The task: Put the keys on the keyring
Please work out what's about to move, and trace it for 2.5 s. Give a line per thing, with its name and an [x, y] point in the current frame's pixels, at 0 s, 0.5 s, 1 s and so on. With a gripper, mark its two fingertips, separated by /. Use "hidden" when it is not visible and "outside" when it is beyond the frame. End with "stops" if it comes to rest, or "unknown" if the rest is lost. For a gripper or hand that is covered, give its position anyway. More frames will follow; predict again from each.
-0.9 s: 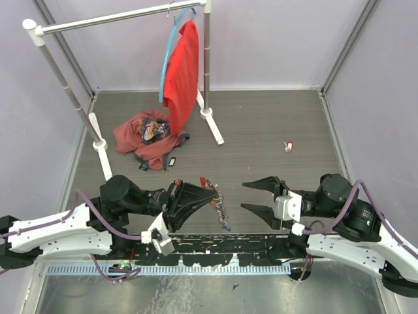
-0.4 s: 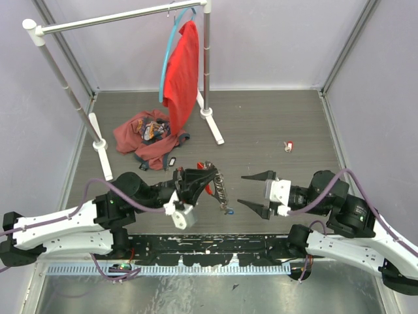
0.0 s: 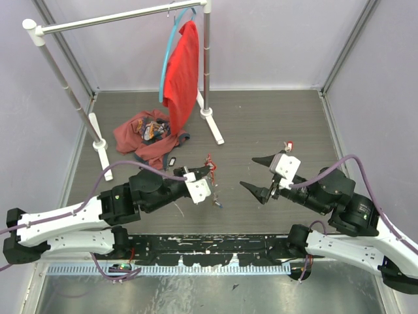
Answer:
red-handled keyring with keys: [213, 181] [207, 199] [222, 192] stops
robot's left gripper: [210, 167]/[210, 167] [216, 182]/[216, 182] [223, 165]/[232, 182] [182, 147]/[202, 155] [137, 166]/[161, 169] [115, 174]/[139, 173]
robot's right gripper: [239, 181]/[250, 159] [243, 170]/[259, 151] [250, 166]/[274, 150] [235, 169]/[260, 162] [252, 170]/[276, 164] [288, 169]/[313, 167]

